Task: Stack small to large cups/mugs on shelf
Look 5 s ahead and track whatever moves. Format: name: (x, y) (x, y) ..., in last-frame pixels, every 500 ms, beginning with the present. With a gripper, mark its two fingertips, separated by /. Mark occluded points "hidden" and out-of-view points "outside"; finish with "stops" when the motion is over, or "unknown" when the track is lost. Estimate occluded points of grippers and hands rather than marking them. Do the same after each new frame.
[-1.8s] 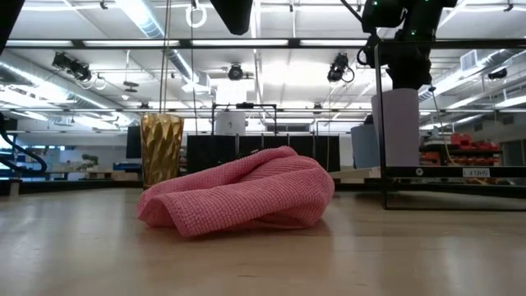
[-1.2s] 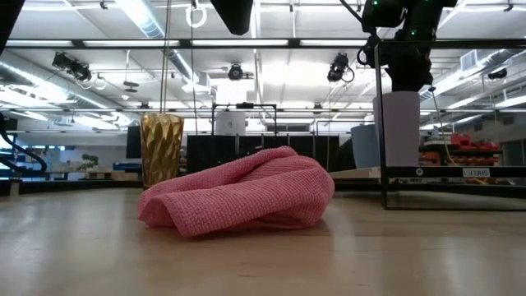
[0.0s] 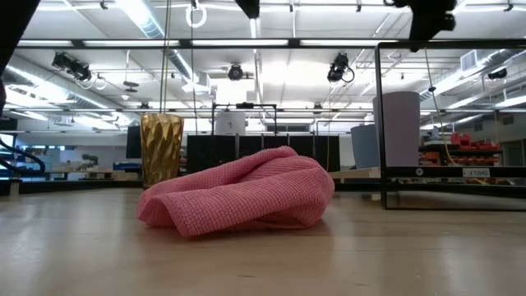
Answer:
gold faceted cup: (162, 152) (162, 152) (162, 152) (162, 152) (162, 152) (162, 152) (163, 152) (185, 134) (211, 106) (256, 36) (271, 64)
robot's left gripper: (253, 20)/(254, 19) (225, 19)/(225, 19) (179, 75)/(182, 74) (176, 105)/(181, 103) (178, 107)/(187, 104) (179, 118)/(188, 116) (181, 129)/(189, 128) (183, 128)/(183, 128) (222, 71)/(223, 71) outside (275, 16)/(275, 16)
robot's right gripper: (410, 48)/(413, 52) (435, 25)/(438, 30) (438, 27)/(441, 32) (437, 28)/(441, 33) (440, 29)/(443, 34) (441, 29)/(444, 34) (443, 30)/(446, 35) (443, 30)/(446, 35) (443, 30)/(446, 35) (443, 30)/(446, 35) (434, 37)/(437, 42)

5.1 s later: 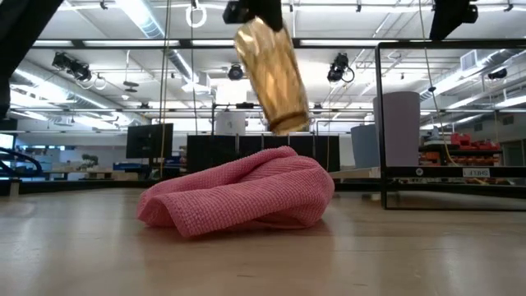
gold faceted cup: (273, 75) (284, 98) (296, 121) (296, 132) (294, 140) (302, 139) stops
robot's left gripper: (276, 30)/(276, 30) (288, 71)/(288, 71) (299, 77)/(300, 77) (302, 86)/(302, 85) (300, 95)/(301, 94) (310, 91)/(313, 87) (321, 86)/(329, 77) (290, 51)/(297, 43) (250, 71)/(256, 69) (234, 88)/(239, 87) (223, 99)/(227, 99)
robot's right gripper: (432, 40)/(434, 44) (424, 44)/(426, 48) (423, 44)/(425, 48) (423, 44)/(425, 48) (423, 44)/(425, 48) (424, 44)/(426, 48) (424, 44)/(426, 48) (409, 31)/(410, 38) (364, 29)/(364, 37) (339, 45)/(338, 54) (317, 74)/(317, 81)

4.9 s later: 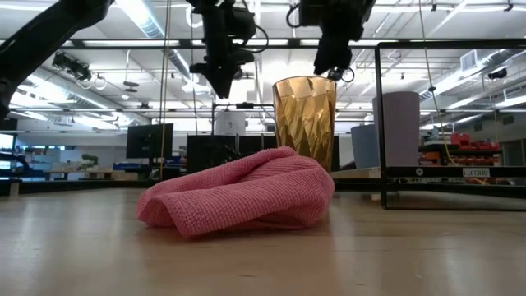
gold faceted cup: (305, 139) (305, 139) (305, 139) (305, 139) (309, 138) (317, 135) (318, 85) (357, 47) (403, 54) (434, 81) (442, 93)
robot's right gripper: (318, 66)/(318, 74) (315, 86)/(315, 93) (313, 91)/(314, 99) (312, 98)/(313, 105) (321, 111)/(322, 116) (320, 112)/(320, 114) (315, 86)/(315, 86) (350, 29)/(349, 29) (420, 42)/(420, 42) (431, 71)/(431, 71) (428, 75)/(428, 76)

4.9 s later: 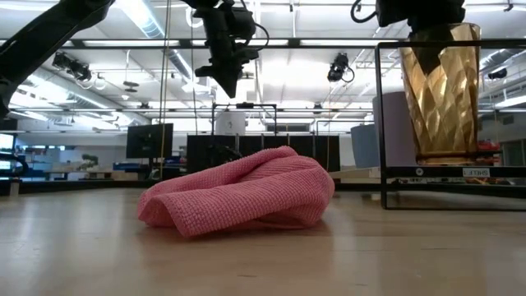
robot's left gripper: (232, 98)/(233, 98) (233, 98)/(234, 97) (233, 98)/(234, 97) (232, 98)/(234, 97) (234, 98)/(235, 97) (245, 89)/(247, 88) outside outside outside outside outside
robot's right gripper: (428, 75)/(428, 75) (426, 79)/(426, 79) (428, 77)/(426, 80) (429, 69)/(427, 75) (440, 37)/(438, 45) outside/(472, 7) outside outside outside outside outside

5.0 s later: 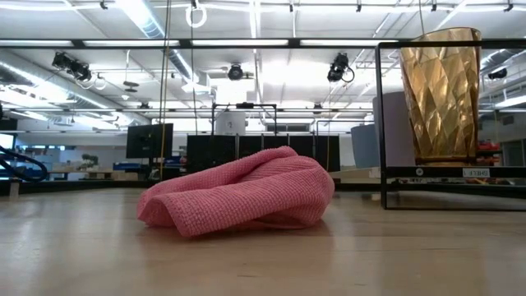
robot's left gripper: outside outside outside outside outside (129, 40)/(128, 37) (129, 65)/(127, 62) stops
robot's right gripper: outside outside outside outside outside outside (447, 11)/(435, 25) (443, 12)/(431, 24) (408, 51)/(405, 57) (413, 63)/(418, 66) (421, 70)/(427, 71)

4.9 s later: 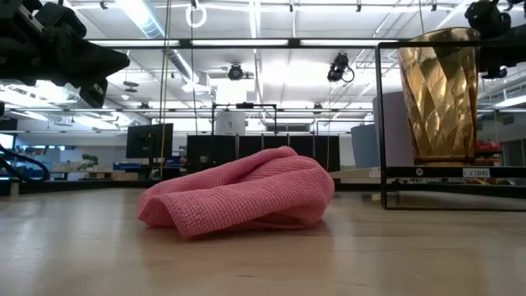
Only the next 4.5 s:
robot's right gripper: (420, 66)/(426, 68) (418, 87)/(424, 88) (419, 99)/(425, 101) (420, 108)/(426, 110) stops

